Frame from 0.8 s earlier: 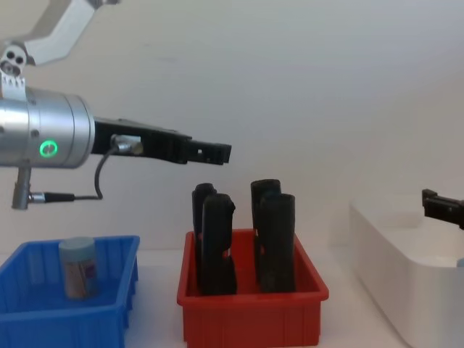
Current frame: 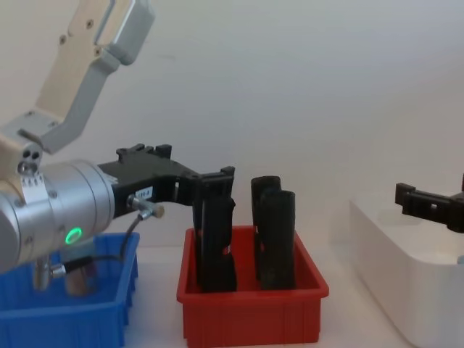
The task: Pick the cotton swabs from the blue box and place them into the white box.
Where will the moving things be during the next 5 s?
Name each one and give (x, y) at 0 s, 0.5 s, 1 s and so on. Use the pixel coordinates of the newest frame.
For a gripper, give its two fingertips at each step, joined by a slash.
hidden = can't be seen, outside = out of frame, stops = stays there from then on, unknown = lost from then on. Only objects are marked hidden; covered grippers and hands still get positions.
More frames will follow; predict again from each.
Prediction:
right gripper: (399, 194)/(463, 182) (399, 193)/(463, 181) (399, 193)/(463, 181) (399, 193)/(463, 181) (390, 197)/(453, 184) (381, 201)/(442, 187) (362, 208)/(419, 192) (327, 217)/(377, 200) (298, 228)/(343, 210) (276, 231)/(318, 212) (262, 232)/(299, 213)

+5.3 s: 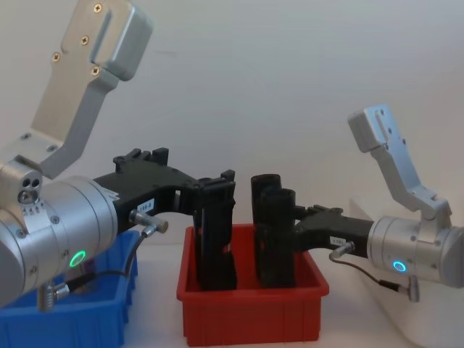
black garbage bag roll: (277, 240) (276, 238) (279, 221) (292, 186) (327, 156) (395, 148) (442, 177) (448, 215) hidden hidden hidden
right gripper: (260, 231)/(291, 212) (261, 227)/(283, 215) (265, 199)/(287, 190) (280, 163)/(303, 155) (317, 134)/(340, 127) (386, 125)/(410, 117) (430, 145)/(457, 137) (425, 163)/(463, 155) stops

